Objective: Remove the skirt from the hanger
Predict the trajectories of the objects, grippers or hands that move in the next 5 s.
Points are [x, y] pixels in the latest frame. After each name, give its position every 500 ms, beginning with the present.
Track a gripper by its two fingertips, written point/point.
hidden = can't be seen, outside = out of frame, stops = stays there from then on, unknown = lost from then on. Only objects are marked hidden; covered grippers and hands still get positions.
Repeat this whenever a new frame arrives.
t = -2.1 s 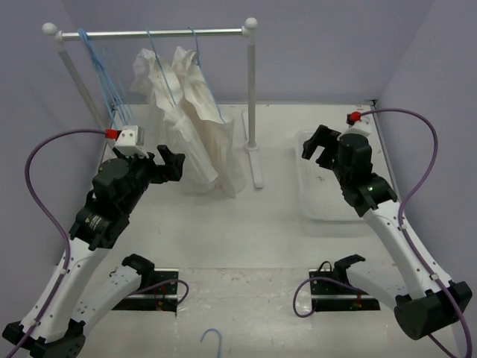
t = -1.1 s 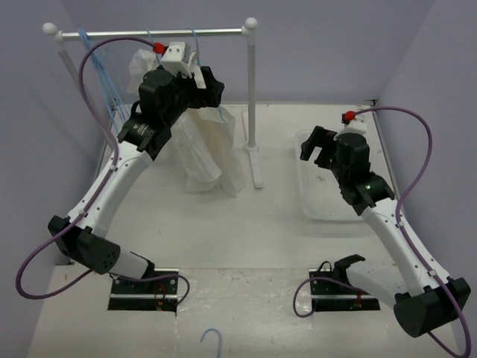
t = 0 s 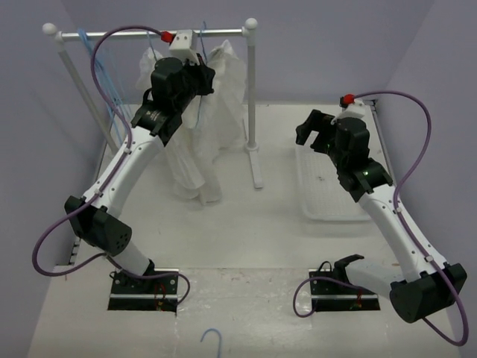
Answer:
white skirt: [212, 119] [199, 122] [192, 158] [200, 180] [187, 194] [200, 189] [211, 170] [215, 169] [222, 159] [225, 163] [222, 183]
blue wire hanger: [206, 79] [191, 86] [189, 127] [183, 150] [177, 142] [187, 128] [192, 119] [196, 120] [203, 123] [204, 140] [190, 146]
robot's left gripper: [214, 71]/[214, 71] [197, 69]/[197, 69] [201, 136]/[201, 136] [193, 146]/[193, 146] [187, 128]/[187, 128] [190, 112]/[190, 112] [192, 102]/[192, 102] [192, 101]/[192, 101] [198, 100]/[198, 100] [214, 122]/[214, 122] [197, 134]/[197, 134]
robot's right gripper: [298, 127]/[325, 133] [292, 130]/[319, 133] [270, 142]/[293, 128] [243, 167]/[259, 146] [214, 199]/[229, 173] [209, 195]/[229, 174] [226, 193]/[248, 172] [221, 175]/[222, 173] [248, 186]/[248, 186] [242, 165]/[242, 165] [238, 173]/[261, 161]

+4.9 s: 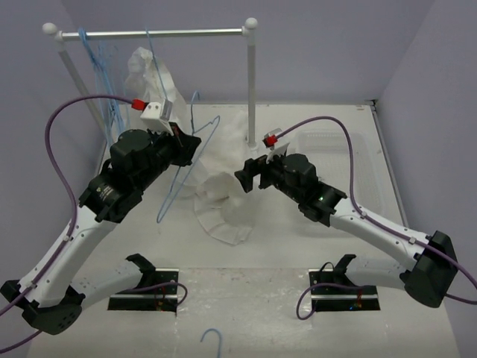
white skirt: [222, 183] [222, 183] [221, 183] [221, 183] [221, 183] [221, 183] [232, 179] [279, 163] [332, 121] [337, 155] [344, 171]
blue wire hanger: [189, 160] [194, 109] [194, 84] [199, 81] [207, 85] [200, 82] [208, 83] [207, 82] [196, 84] [213, 86] [211, 86]
robot's left gripper: [199, 138]/[199, 138] [201, 89]/[201, 89] [202, 59]/[202, 59] [205, 64]/[205, 64] [184, 91]/[212, 90] [172, 139]/[199, 142] [162, 138]/[190, 140] [156, 135]/[185, 135] [152, 136]/[182, 135] [156, 136]/[185, 135] [159, 136]/[188, 135]
robot's right gripper: [236, 172]/[259, 160] [241, 173]/[265, 162] [243, 171]/[268, 160] [244, 171]/[269, 161] [225, 176]/[247, 163] [220, 203]/[238, 187] [231, 196]/[232, 196] [287, 122]/[288, 121] [363, 85]/[364, 85] [348, 127]/[349, 127] [342, 168]/[343, 169]

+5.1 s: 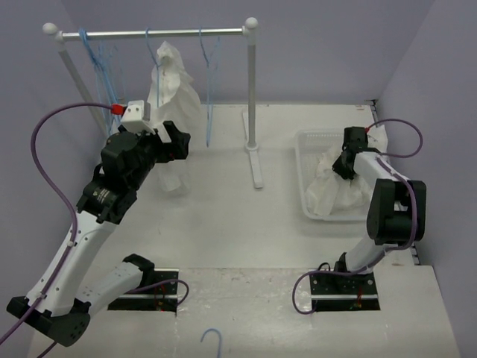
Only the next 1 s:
blue wire hanger: [210, 86] [199, 86] [214, 86]
robot's right gripper: [339, 173]/[341, 174] [339, 135]/[363, 150] [306, 147]/[334, 153]

